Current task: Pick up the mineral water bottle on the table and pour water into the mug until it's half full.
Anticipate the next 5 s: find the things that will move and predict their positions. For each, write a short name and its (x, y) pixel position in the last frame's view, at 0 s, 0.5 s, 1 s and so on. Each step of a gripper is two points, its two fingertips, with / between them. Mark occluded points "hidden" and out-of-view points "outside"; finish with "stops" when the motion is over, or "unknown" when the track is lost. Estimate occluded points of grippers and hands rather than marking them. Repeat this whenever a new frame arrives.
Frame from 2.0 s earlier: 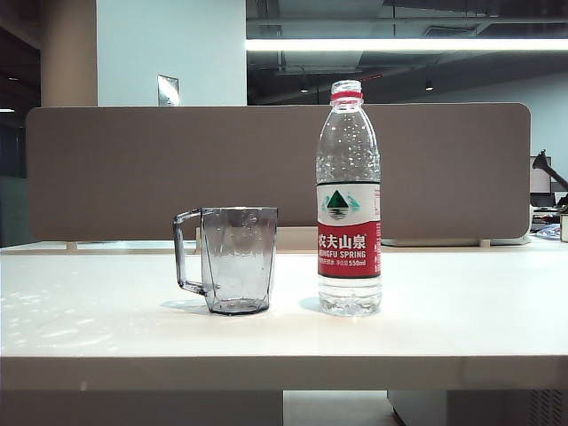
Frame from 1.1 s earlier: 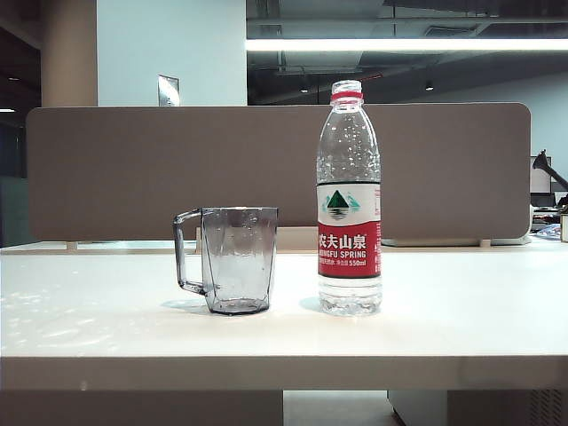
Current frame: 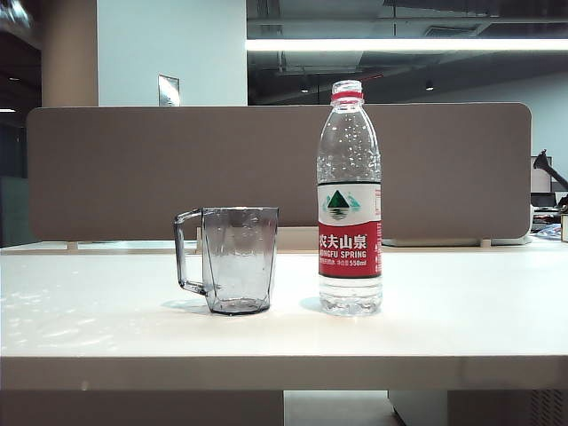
robot's left gripper: (33, 41)/(33, 41) (45, 80)/(45, 80) stops
robot's right gripper: outside outside outside (503, 7)/(521, 11) (479, 139)/(500, 144) (447, 193)/(469, 200) (442, 236)/(472, 241) (413, 210)/(468, 218) (390, 214)/(443, 218) (378, 227)/(434, 224) (334, 228)/(385, 227)

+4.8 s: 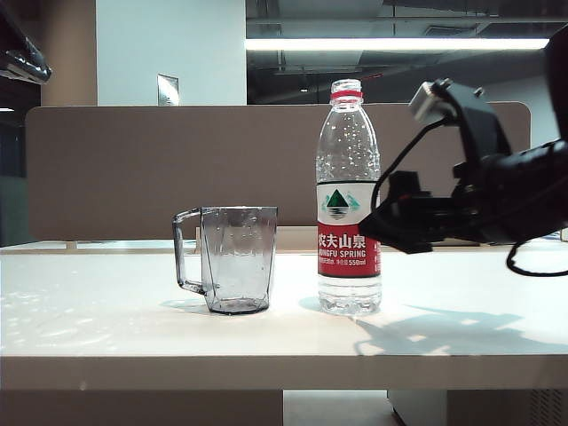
clear water bottle with red label: (349, 202) (346, 202) (347, 203) (351, 203) (349, 202) (342, 200) (348, 206) (354, 205) (352, 195) (348, 184) (343, 168)
robot's right gripper: (361, 229)/(414, 226) (315, 233)/(366, 232) (318, 238)/(363, 241) (326, 237)/(359, 240) (326, 239)/(359, 239) (326, 239)/(357, 233) (353, 245)/(379, 225) (365, 243)/(380, 214) (374, 227)/(380, 193) (378, 220)/(377, 184) (370, 187)/(367, 152)

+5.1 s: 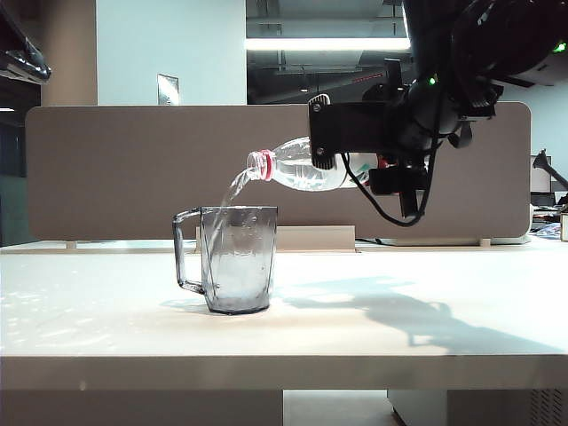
clear water bottle with red label: (342, 162) (344, 163) (346, 163) (347, 163) (345, 155) (346, 163) (346, 162) (338, 181) (340, 197) (341, 201) (342, 201)
robot's right gripper: (369, 182)/(365, 147) (372, 179)/(366, 144) (375, 176)/(368, 141) (375, 176)/(368, 141) (373, 173)/(369, 138) (368, 217)/(378, 184) (328, 187)/(361, 185) (316, 219)/(348, 222) (318, 238)/(356, 241) (317, 248)/(374, 251) (408, 221)/(455, 225)

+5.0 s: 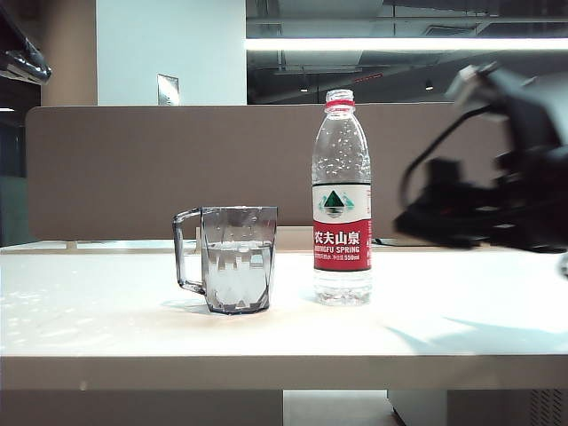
robot's left gripper: (44, 78)/(44, 78) (44, 78)/(44, 78) (44, 78)/(44, 78) (44, 78)/(44, 78) (44, 78)/(44, 78) (45, 78)/(45, 78) (21, 56)/(21, 56) outside outside outside outside
robot's right gripper: (395, 226)/(447, 230) (489, 229)/(492, 229) outside outside outside outside stops

